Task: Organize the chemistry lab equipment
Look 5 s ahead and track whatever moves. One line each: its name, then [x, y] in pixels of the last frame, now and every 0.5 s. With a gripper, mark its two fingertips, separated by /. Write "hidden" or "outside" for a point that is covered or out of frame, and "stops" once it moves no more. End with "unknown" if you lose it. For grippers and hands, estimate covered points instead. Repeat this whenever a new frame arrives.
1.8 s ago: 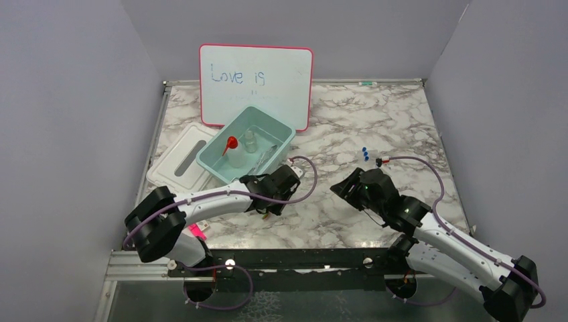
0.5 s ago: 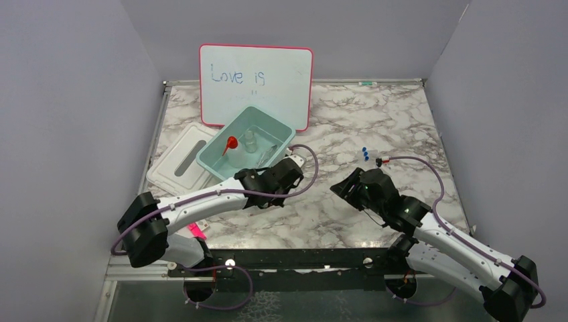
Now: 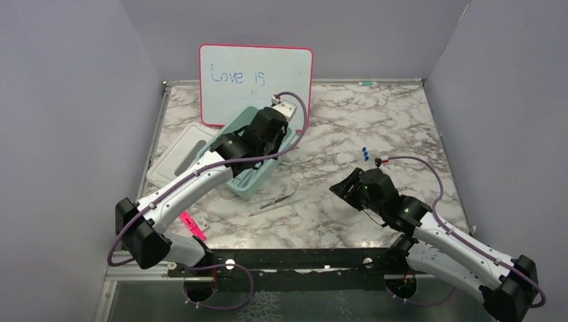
thin glass rod: [276, 206] [276, 206] [276, 206] [276, 206] [276, 206] [276, 206] [289, 215] [301, 220] [308, 221] [308, 206] [308, 198]
robot's left gripper: [273, 144]/[273, 144] [254, 158]/[254, 159] [256, 165]/[262, 168] [262, 142]/[271, 146] [267, 152]/[276, 158] [268, 153]/[278, 160] [267, 157]/[277, 164] [269, 168]/[279, 173] [268, 167]/[278, 172] [285, 172]/[295, 176] [313, 187]/[318, 189]
robot's right gripper: [332, 187]/[341, 194] [331, 187]/[340, 194] [332, 187]/[341, 194] [322, 194]/[332, 199] [297, 196]/[306, 199] [298, 196]/[306, 199] [306, 194]/[308, 195] [308, 193]/[313, 194] [311, 194]/[311, 194] [316, 167]/[316, 167] [323, 159]/[323, 159]

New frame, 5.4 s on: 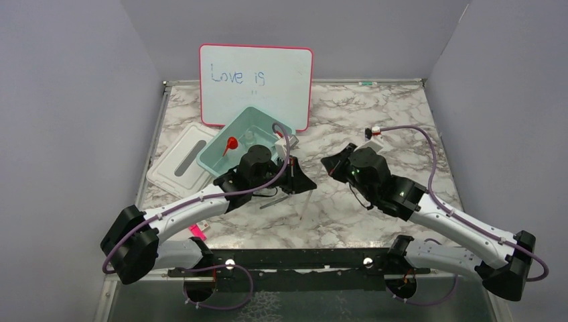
thin glass rod: [309, 196] hidden hidden [259, 165] [259, 166] [259, 168] hidden hidden hidden hidden hidden
robot's left gripper: [316, 185]/[316, 185] [313, 172]/[313, 172] [267, 141]/[267, 141] [258, 153]/[258, 153] [260, 158]/[260, 158] [263, 140]/[269, 144] [284, 165]/[289, 174] [283, 187]/[287, 193] [280, 198]/[283, 205] [283, 199]/[283, 200] [281, 147]/[281, 147]
robot's right gripper: [324, 159]/[324, 159] [321, 158]/[333, 163] [340, 153]/[352, 157] [335, 159]/[347, 163] [335, 160]/[346, 164] [334, 161]/[346, 166] [347, 171]/[357, 178] [361, 171]/[366, 176] stops

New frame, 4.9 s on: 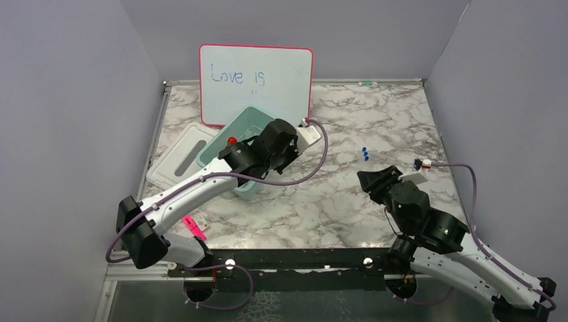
teal plastic bin: [247, 151] [247, 151] [247, 151] [247, 151] [247, 151] [247, 152] [248, 153] [248, 154] [250, 155] [253, 156] [266, 160]
metal tweezers: hidden hidden [255, 167] [254, 173] [254, 173] [254, 173] [255, 174] [256, 174] [257, 175] [261, 176] [277, 179]
thin glass rod: hidden [259, 169] [259, 169] [259, 169] [259, 169] [260, 169] [261, 170] [261, 171] [262, 171] [266, 173] [282, 174]
tan and green brush: hidden hidden hidden hidden hidden hidden [263, 173] [263, 173] [264, 173] [269, 174] [286, 175]
robot's left gripper: [286, 156]/[287, 156] [251, 132]/[251, 132] [268, 161]/[269, 161] [266, 156]/[272, 160] [246, 124]/[259, 129] [216, 112]/[237, 115] [207, 114]/[227, 116] [205, 122]/[224, 122] [187, 129]/[207, 126] [196, 145]/[212, 142] [206, 154]/[218, 151]
robot's right gripper: [359, 172]/[366, 177] [357, 172]/[364, 177] [355, 172]/[362, 177] [337, 174]/[346, 178] [280, 168]/[292, 172] [267, 157]/[279, 164] [273, 154]/[279, 159] [293, 154]/[297, 156] [275, 146]/[288, 152] [285, 151]/[289, 153] [300, 151]/[307, 154]

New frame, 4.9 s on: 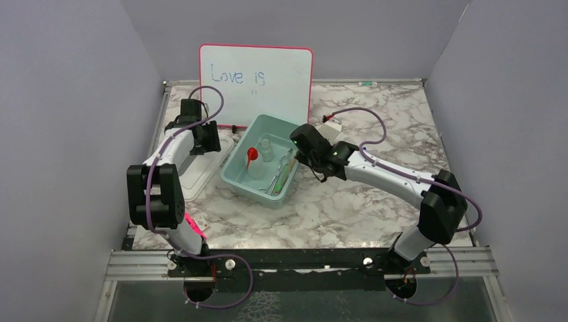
white bin lid: [193, 162] [193, 162] [195, 163] [197, 164] [194, 160] [200, 165] [199, 165] [199, 165] [193, 160] [183, 150] [177, 120]
robot's left gripper: [205, 152]/[218, 150] [212, 161]/[221, 159] [220, 163]/[224, 163] [221, 161]/[224, 161] [215, 146]/[218, 146] [214, 139]/[216, 139] [219, 165]/[228, 165] [215, 172]/[227, 172] [218, 172]/[221, 172] [213, 155]/[215, 156] [206, 127]/[209, 127]
robot's right gripper: [300, 152]/[304, 154] [303, 143]/[315, 149] [308, 142]/[320, 149] [310, 142]/[321, 149] [308, 143]/[320, 150] [306, 145]/[317, 151] [307, 151]/[319, 156] [310, 151]/[321, 157] stops

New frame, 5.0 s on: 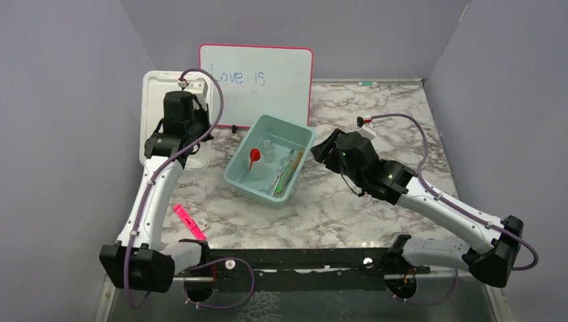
white bin lid: [177, 120] [232, 127] [269, 151] [271, 154] stops
robot's left gripper: [207, 127]/[210, 127] [254, 135]/[257, 135] [286, 155]/[289, 156] [291, 158]/[295, 159] [286, 151]/[300, 155] [236, 136]/[256, 136] [232, 145]/[250, 145] [237, 147]/[254, 149] [239, 147]/[255, 149] [240, 147]/[249, 149] [237, 144]/[247, 145]
robot's right gripper: [313, 149]/[324, 155] [315, 148]/[326, 154] [323, 153]/[334, 160] [323, 156]/[335, 163] [310, 158]/[324, 164] [291, 162]/[308, 166] stops

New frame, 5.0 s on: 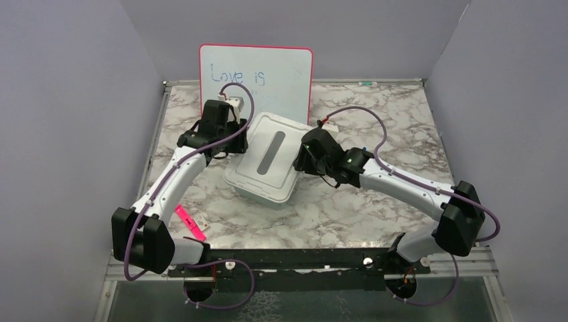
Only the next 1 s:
robot's left gripper: [237, 144]/[247, 145] [202, 134]/[232, 135] [169, 155]/[202, 151]
robot's right gripper: [295, 163]/[307, 165] [327, 151]/[346, 153] [393, 156]/[418, 164]

